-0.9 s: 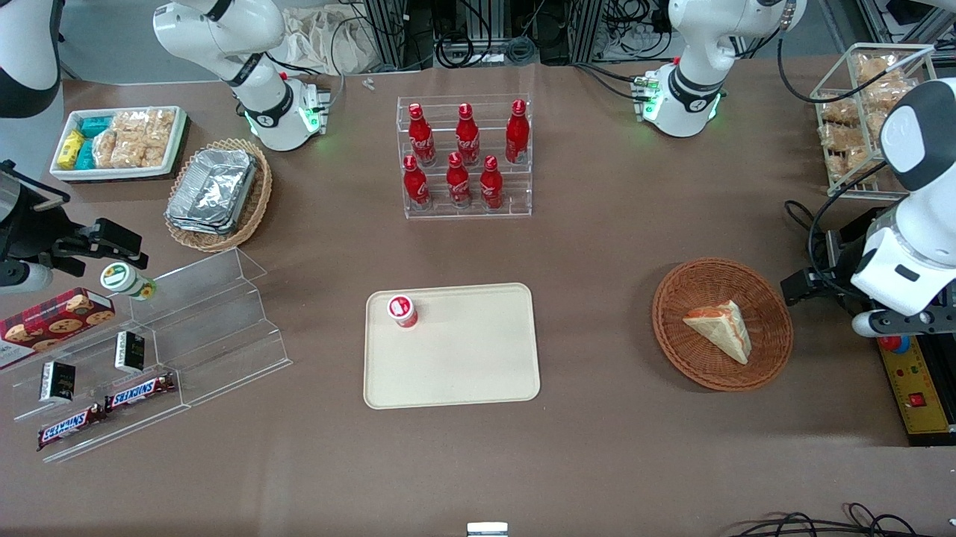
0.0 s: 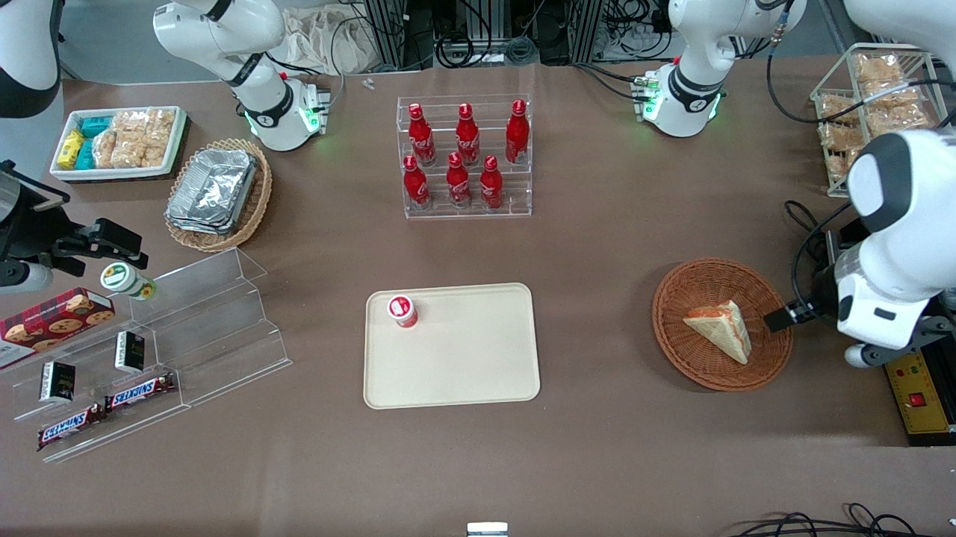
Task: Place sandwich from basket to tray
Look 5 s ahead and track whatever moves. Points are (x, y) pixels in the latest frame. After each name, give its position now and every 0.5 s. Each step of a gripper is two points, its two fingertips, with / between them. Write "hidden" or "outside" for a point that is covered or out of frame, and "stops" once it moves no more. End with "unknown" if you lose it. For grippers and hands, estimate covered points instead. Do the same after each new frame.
triangular sandwich: (721, 328) (721, 328) (721, 328) (722, 328) (728, 324) (735, 319) (736, 314) (648, 309) (559, 317) (517, 336) (520, 351)
gripper: (770, 327)/(816, 306) (742, 339)/(775, 310) (724, 337)/(752, 308) (716, 334)/(743, 306) (713, 334)/(735, 311) (721, 328)/(730, 318) (737, 312)/(745, 306) (669, 288)/(679, 285) (549, 297)/(559, 298) (508, 325)/(516, 327) (516, 338)/(526, 340)

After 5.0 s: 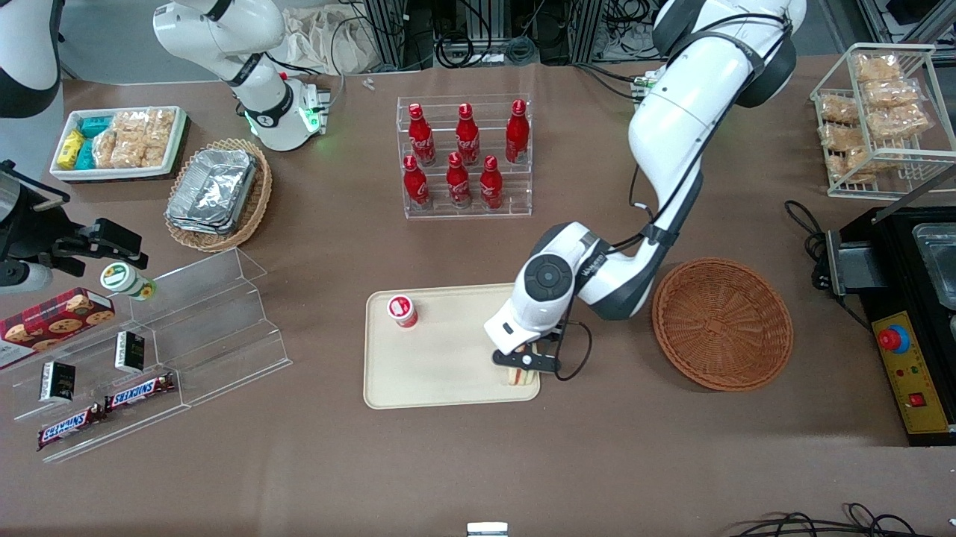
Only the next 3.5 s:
gripper: (517, 339)/(528, 341) (506, 344)/(545, 347) (540, 344)/(587, 343) (687, 330)/(741, 326) (739, 286)/(797, 281) (774, 286)/(833, 277) (767, 290)/(825, 286) (727, 292)/(783, 291)

